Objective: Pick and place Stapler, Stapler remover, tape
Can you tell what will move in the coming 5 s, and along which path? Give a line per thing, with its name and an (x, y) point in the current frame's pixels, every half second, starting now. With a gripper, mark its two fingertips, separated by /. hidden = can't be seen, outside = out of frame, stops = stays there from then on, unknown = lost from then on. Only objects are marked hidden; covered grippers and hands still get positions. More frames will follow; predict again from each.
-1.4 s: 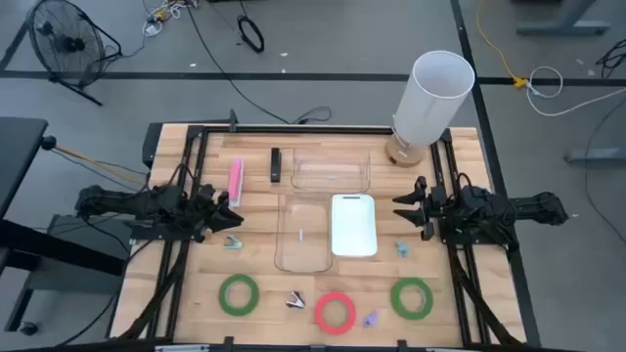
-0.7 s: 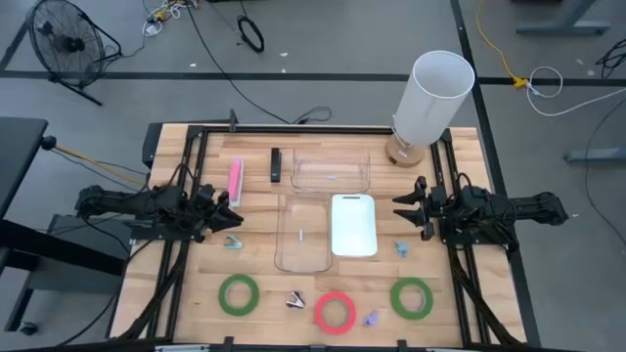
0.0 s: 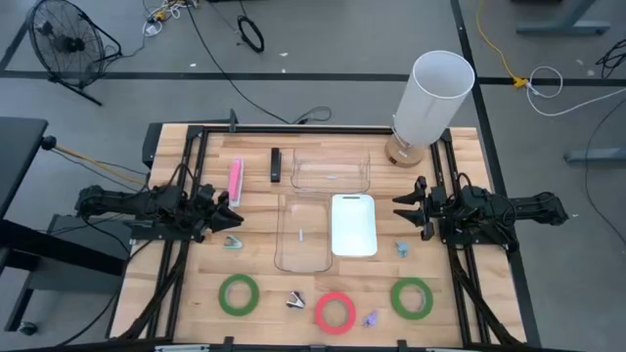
robot's left gripper: (242, 220)/(239, 224) (242, 220)/(240, 224) (242, 220)/(239, 224) (243, 218)/(240, 221) (245, 201)/(244, 204) stops
robot's right gripper: (393, 211)/(392, 201) (393, 211)/(392, 201) (393, 211)/(392, 201) (400, 188)/(400, 180) (388, 223)/(387, 219) (396, 245)/(399, 242) (404, 253)/(409, 248) (399, 248)/(406, 240) (398, 254)/(407, 246) (399, 250)/(402, 247) (399, 246)/(402, 243)

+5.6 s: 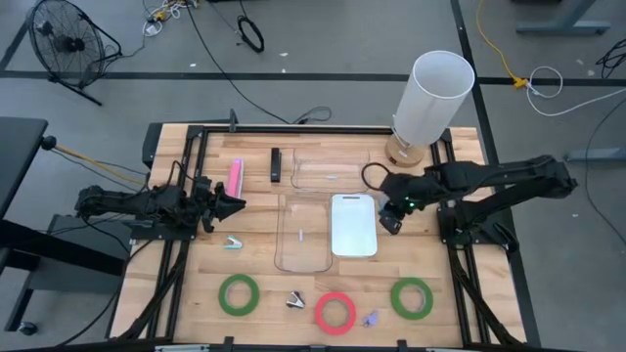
light blue staple remover: (383, 202) (356, 219) (353, 228) hidden (340, 228) stops
robot's right gripper: (379, 213)/(381, 209) (354, 233)/(356, 228) (354, 235)/(356, 230) (349, 237)/(355, 220) (380, 257)/(387, 245) (399, 280)/(408, 268) (407, 286)/(417, 277) (408, 287)/(418, 278) (409, 285)/(419, 276) (409, 282)/(418, 273) (406, 279)/(414, 271)

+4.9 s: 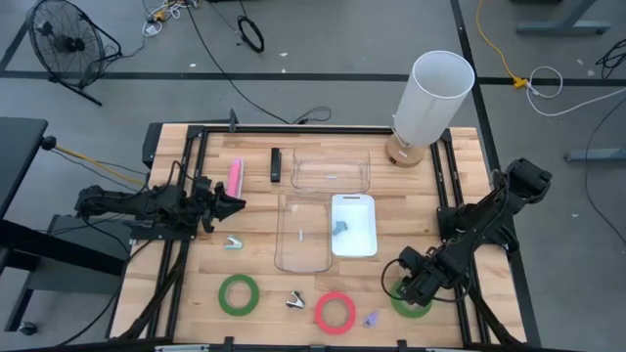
green tape roll: (411, 297) (404, 296) (397, 290) (396, 291) (394, 292) (393, 293) (391, 293) (391, 284) (385, 256) (379, 228) (343, 178)
robot's right gripper: (407, 280)/(415, 270) (411, 274)/(411, 274) (405, 272)/(409, 267) (402, 273)/(408, 266) (397, 276)/(403, 268) (396, 281)/(401, 274) (394, 282)/(400, 274) (398, 277)/(400, 275) (399, 261)/(401, 258) (383, 215)/(385, 213) (348, 165)/(350, 163)

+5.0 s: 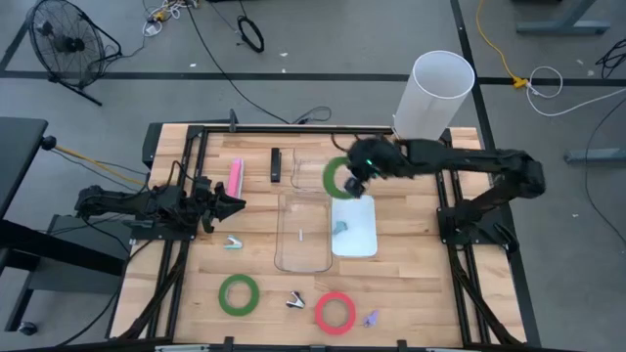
green tape roll: (343, 178) (334, 167) (332, 170) (330, 166) (331, 171) stops
robot's right gripper: (348, 165)/(350, 163) (340, 159)/(342, 156) (338, 161)/(340, 159) (335, 161)/(342, 152) (330, 160)/(338, 150) (322, 189)/(326, 180) (337, 256)/(340, 245) (356, 301)/(361, 290) (366, 327)/(371, 315) stops

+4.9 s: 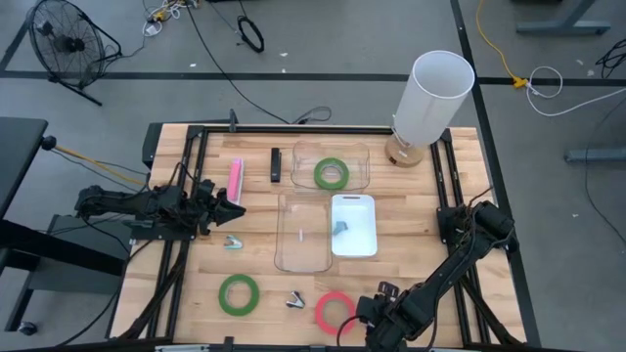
robot's right gripper: (368, 328)/(372, 313) (369, 331)/(372, 312) (370, 331)/(373, 313) (373, 323)/(375, 314) (376, 319)/(377, 314) (367, 295)/(367, 290) (353, 246)/(355, 241) (348, 218)/(350, 213) (358, 216)/(361, 213) (359, 226)/(361, 223) (352, 231)/(360, 219)

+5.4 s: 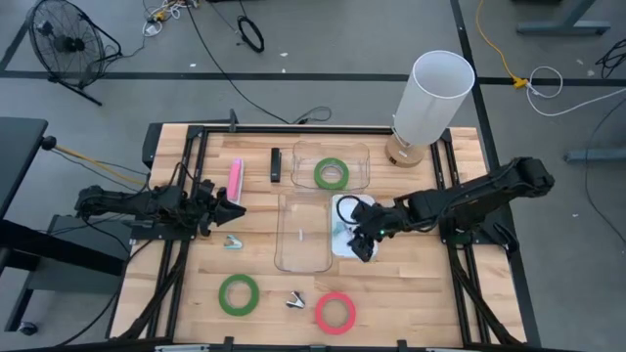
robot's right gripper: (348, 245)/(353, 235) (352, 302)/(353, 293) (354, 327)/(355, 322) (352, 312)/(354, 308) (344, 317)/(346, 305) (326, 326)/(326, 316) (346, 326)/(349, 315) (344, 312)/(349, 301) (341, 304)/(347, 294) (339, 302)/(344, 292) (344, 298)/(345, 295)

